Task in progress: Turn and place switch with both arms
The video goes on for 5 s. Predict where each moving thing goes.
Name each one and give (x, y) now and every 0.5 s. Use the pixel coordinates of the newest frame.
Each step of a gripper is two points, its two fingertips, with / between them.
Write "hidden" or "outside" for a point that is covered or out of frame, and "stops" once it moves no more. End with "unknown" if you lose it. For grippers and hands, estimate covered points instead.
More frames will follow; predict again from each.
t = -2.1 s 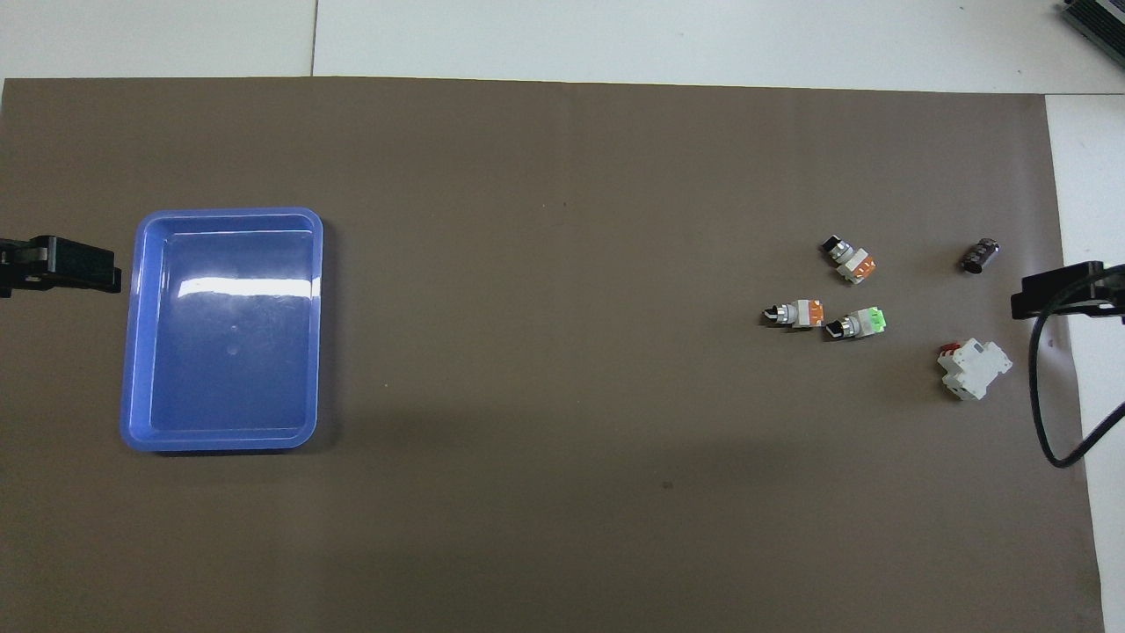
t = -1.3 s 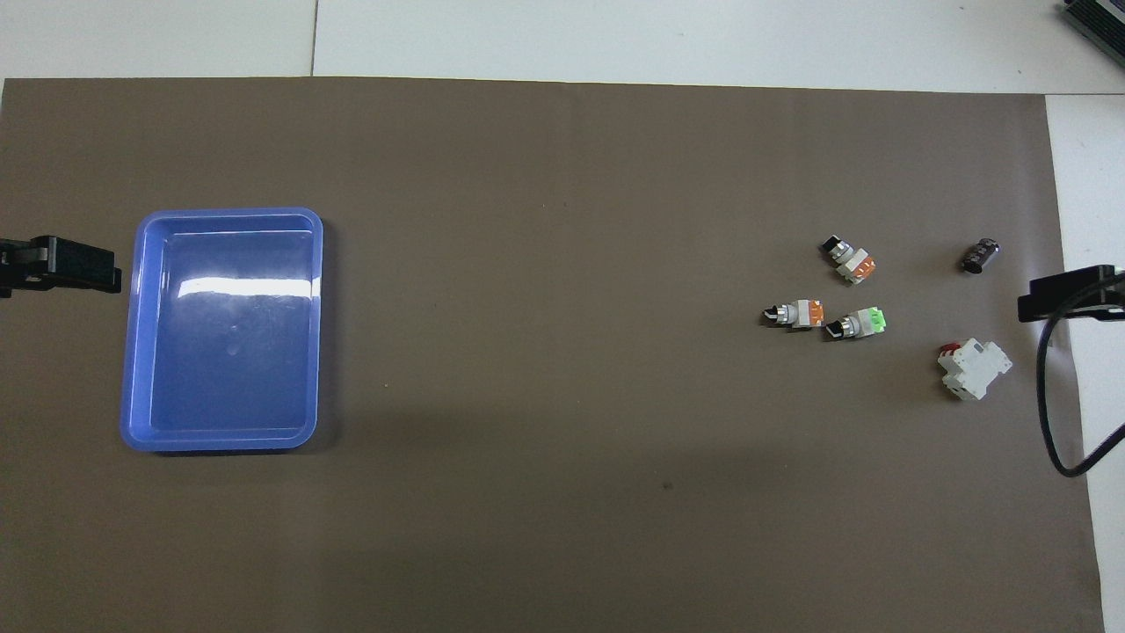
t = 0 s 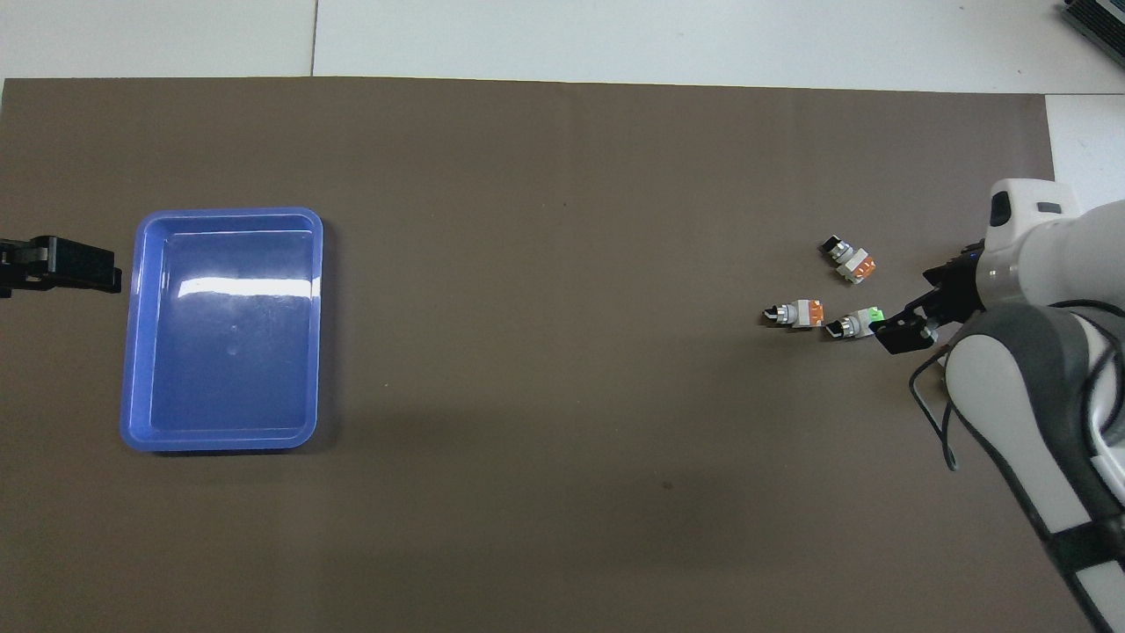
robot's right gripper: (906, 278)/(866, 331) (852, 280)/(839, 341) (817, 268)/(810, 329) (829, 266)/(825, 328) (829, 260)/(822, 323) (826, 263)/(820, 326) (813, 276)/(810, 337) (816, 284)/(814, 343) (805, 287)/(804, 345) (804, 290)/(803, 342) (801, 301)/(800, 329)

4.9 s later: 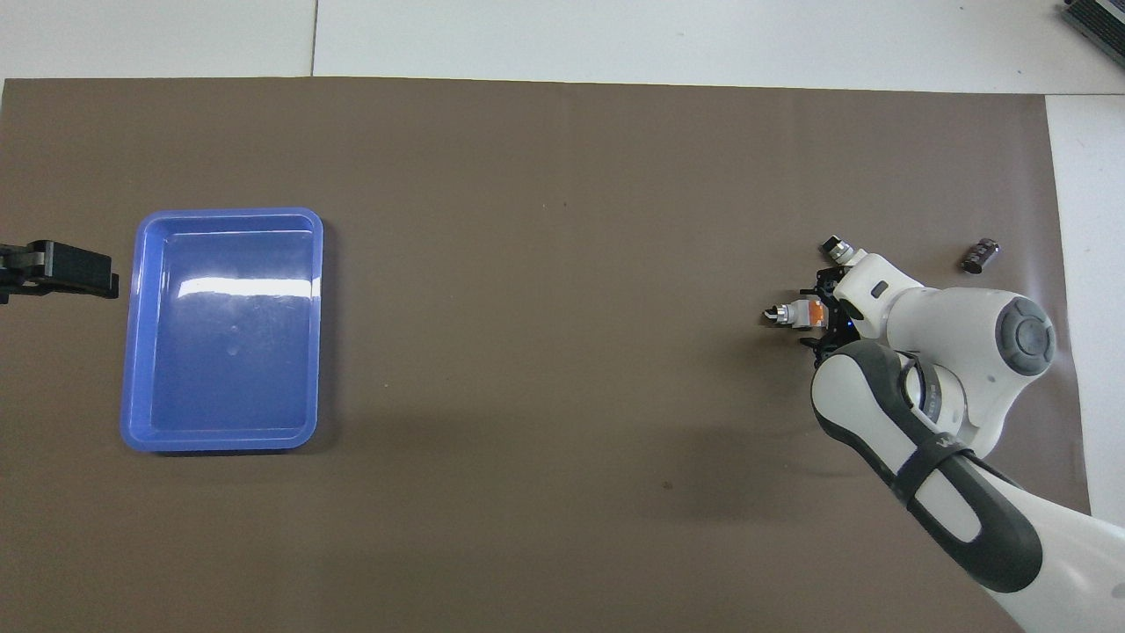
white and orange rotary switch: (796, 315) (783, 317) (734, 309) (606, 324) (535, 343) (471, 365) stops
robot's left gripper: (113, 288)/(11, 293) (109, 288)/(7, 294) (180, 282)/(101, 305) (277, 285)/(234, 324) (329, 280)/(304, 328) (385, 324)/(362, 368) (393, 349)/(373, 389) (409, 357)/(391, 392) (425, 357)/(410, 388) (433, 355)/(421, 380) (431, 357)/(423, 375)
robot's right gripper: (800, 301)/(800, 331) (783, 301)/(787, 328) (673, 290)/(675, 323) (581, 312)/(581, 350) (513, 335)/(512, 375) (480, 340)/(478, 381) stops

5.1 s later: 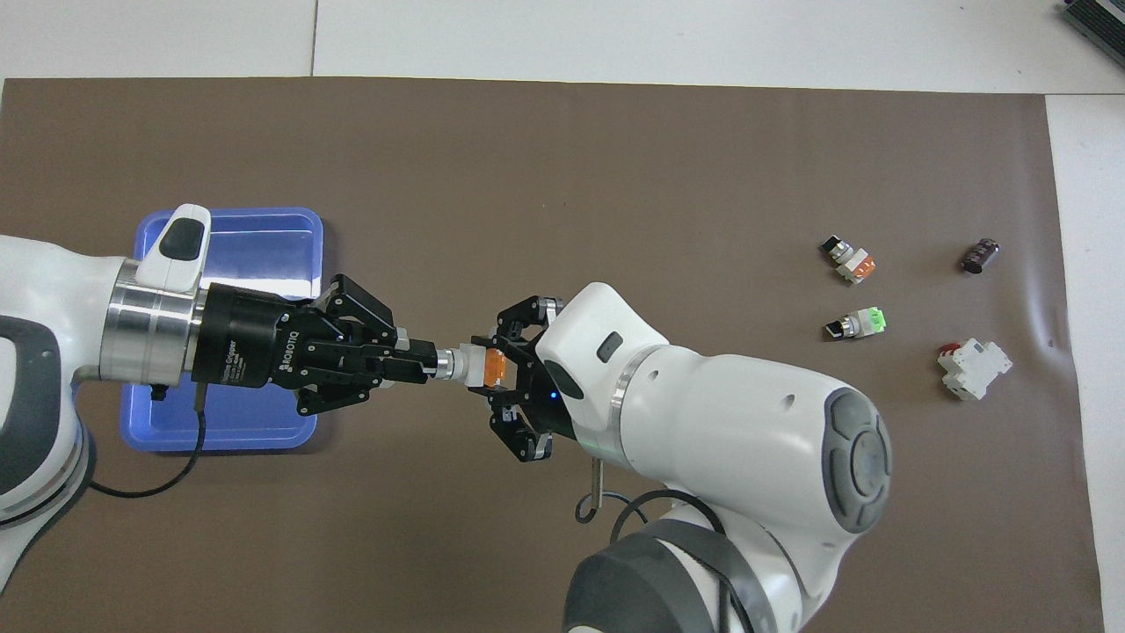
white and orange rotary switch: (468, 366) (468, 366) (468, 363) (473, 359) (473, 359) (471, 360) (467, 361) (462, 367) (454, 378) (450, 386) (429, 394)
robot's left gripper: (431, 353)/(422, 372) (428, 346)/(419, 368) (427, 351)/(423, 361) (431, 349)/(428, 356) (433, 349)/(430, 355) (431, 351)/(428, 354) (428, 352)/(424, 352) (421, 363)/(418, 360) (413, 377)/(410, 373) (411, 387)/(408, 383) (392, 398)/(390, 393)
robot's right gripper: (478, 342)/(475, 382) (478, 342)/(475, 382) (479, 340)/(475, 380) (483, 336)/(479, 377) (484, 336)/(480, 377) (482, 338)/(478, 378) (478, 337)/(474, 378) (472, 344)/(468, 385) (464, 355)/(461, 397) (467, 349)/(463, 401) (513, 302)/(501, 394)

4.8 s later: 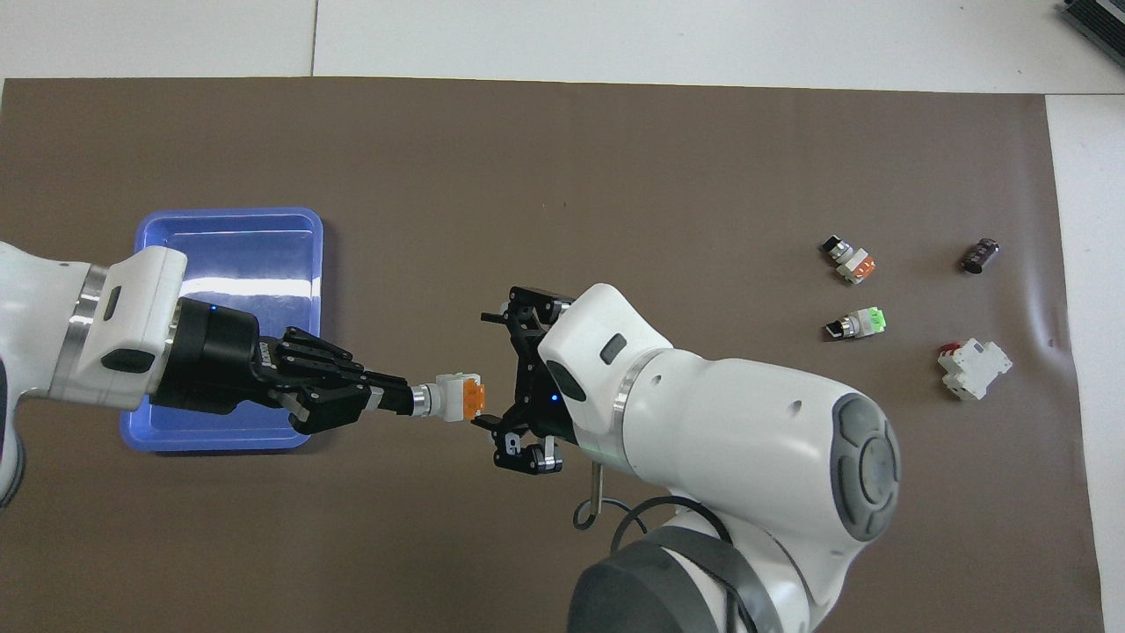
white and orange rotary switch: (447, 397) (394, 387) (275, 381) (189, 378) (157, 373) (159, 367) (194, 346) (211, 332) stops
robot's left gripper: (403, 397)/(400, 393) (353, 387)/(350, 383) (251, 375)/(247, 372) (136, 379)/(129, 377) (126, 375)/(119, 374) (136, 369)/(130, 368) (145, 366)/(125, 367) (96, 296)/(41, 295) (145, 278)/(83, 278) (141, 299)/(62, 297) (112, 282)/(7, 281)
robot's right gripper: (487, 320)/(478, 413) (627, 231)/(599, 318) (749, 184)/(698, 255) (850, 209)/(777, 239) (1070, 257)/(979, 257) (1067, 294)/(976, 280) (1063, 300)/(972, 286) (1062, 304)/(969, 293) (1054, 303)/(960, 294) (1062, 304)/(968, 293) (1068, 313)/(972, 303)

